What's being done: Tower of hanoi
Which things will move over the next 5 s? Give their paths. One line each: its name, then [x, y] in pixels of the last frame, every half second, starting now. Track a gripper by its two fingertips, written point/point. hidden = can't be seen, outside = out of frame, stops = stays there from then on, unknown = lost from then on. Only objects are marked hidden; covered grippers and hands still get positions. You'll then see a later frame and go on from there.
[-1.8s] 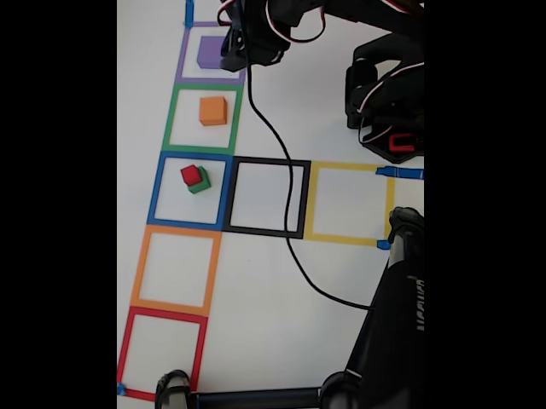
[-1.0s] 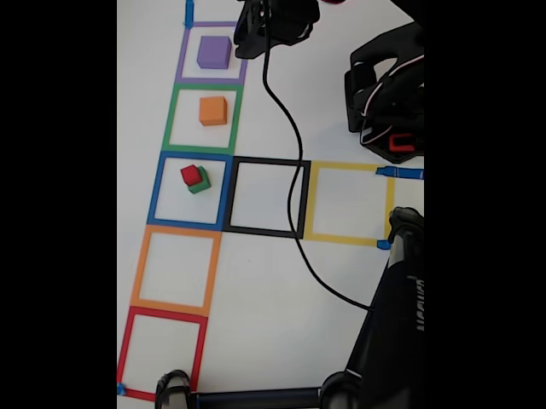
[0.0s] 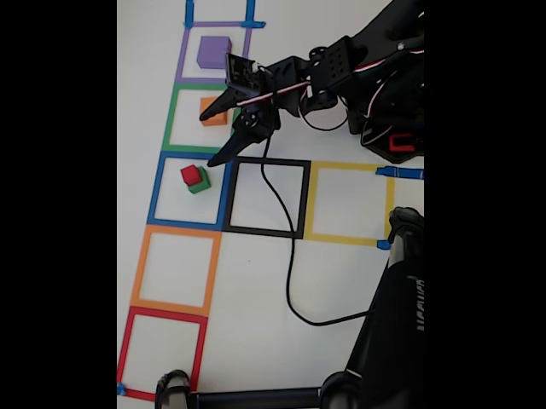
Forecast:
small red cube: [191, 175] [191, 175] [191, 175] [191, 175] [191, 175] [190, 174] [188, 174] [188, 143] [197, 49] hidden hidden
black robot gripper: [200, 118]/[209, 164] [193, 132]/[202, 177] [186, 146]/[197, 190] [183, 160]/[194, 201] [183, 165]/[191, 196] [185, 166]/[189, 187] [183, 166]/[186, 185] [184, 135]/[187, 155] [197, 41]/[196, 63] outside outside

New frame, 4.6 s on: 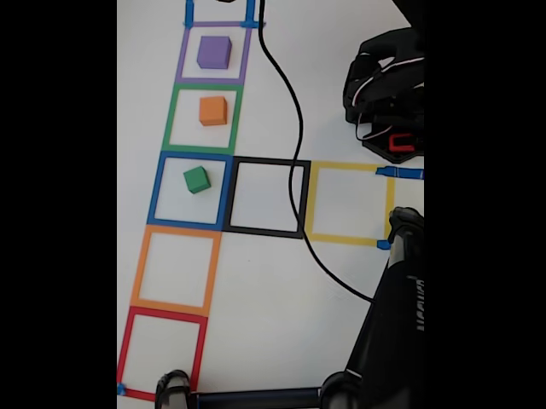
small red cube: hidden hidden [206, 38] [209, 42] [214, 49] [214, 50] [214, 50] [214, 50] [214, 50] [214, 50] hidden
black robot gripper: outside outside [209, 29]/[200, 46] [211, 33]/[201, 50] [216, 40]/[206, 57] [218, 39]/[203, 68] [215, 27]/[206, 52] [213, 14]/[208, 35] [218, 35]/[216, 52] [223, 55]/[225, 70] [211, 98]/[216, 133]

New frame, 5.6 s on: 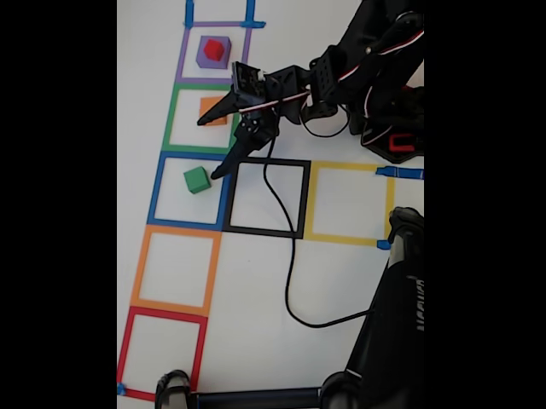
green cube: [197, 180] [197, 180] [197, 180] [197, 180] [197, 179] [196, 179] [194, 177] [185, 168] [178, 146] [189, 71] [220, 21]
black robot gripper: [198, 124]/[212, 177] [196, 145]/[213, 195] [192, 158]/[209, 207] [190, 164]/[208, 210] [190, 165]/[204, 204] [190, 166]/[199, 198] [188, 165]/[194, 192] [180, 156]/[185, 183] [175, 134]/[178, 162] [189, 59]/[188, 90] [223, 9]/[218, 38]

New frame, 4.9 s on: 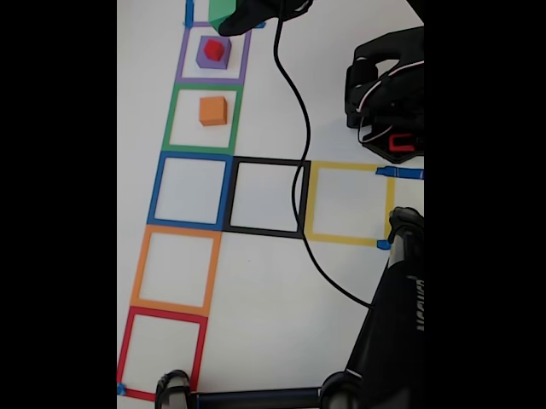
green cube: [223, 14] [212, 51] [208, 77] [209, 91] [210, 97] [209, 100] stops
black robot gripper: [225, 2]/[220, 32] [214, 37]/[207, 66] [209, 63]/[202, 91] [210, 78]/[203, 104] [210, 83]/[203, 110] [208, 86]/[202, 115] [206, 86]/[200, 116] [204, 69]/[198, 96] [224, 35]/[219, 54] outside [241, 0]/[224, 20]

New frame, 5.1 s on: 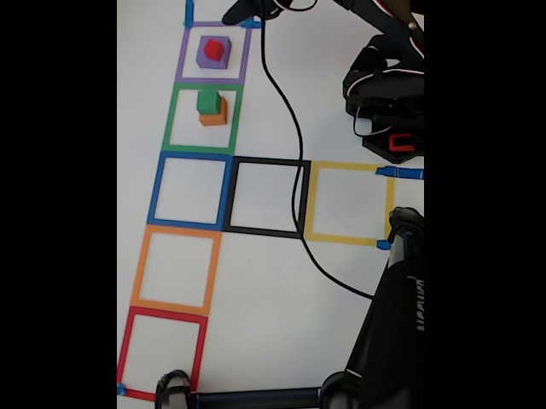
small red cube: [214, 50] [214, 50] [214, 50] [214, 50] [214, 50] [214, 50] [213, 51] [208, 48] [201, 41] [195, 35] [200, 35]
black robot gripper: [241, 0]/[224, 20] [229, 10]/[209, 42] [220, 21]/[201, 57] [216, 33]/[199, 67] [214, 38]/[199, 66] [218, 41]/[204, 67] [218, 43]/[206, 67] [212, 40]/[203, 61] [205, 33]/[198, 54] [199, 26]/[193, 46] [205, 27]/[199, 48]

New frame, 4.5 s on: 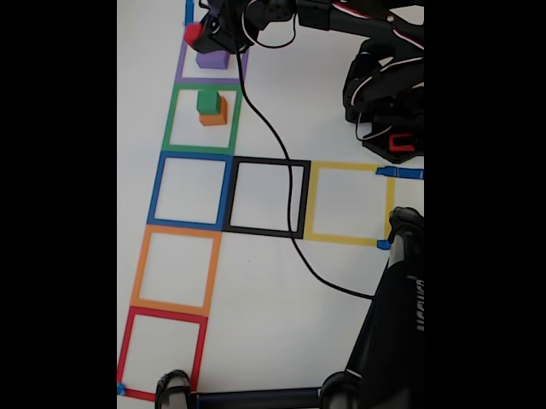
small red cube: [195, 35] [200, 35] [206, 36] [193, 69] [197, 82] [199, 87] [203, 89] [205, 91] stops
black robot gripper: [199, 26]/[193, 46] [205, 27]/[199, 48] [211, 28]/[206, 49] [196, 60]/[192, 79] [199, 73]/[195, 92] [202, 78]/[198, 96] [206, 80]/[201, 99] [204, 78]/[198, 102] [200, 75]/[194, 105] [201, 51]/[195, 76] [231, 0]/[222, 9]

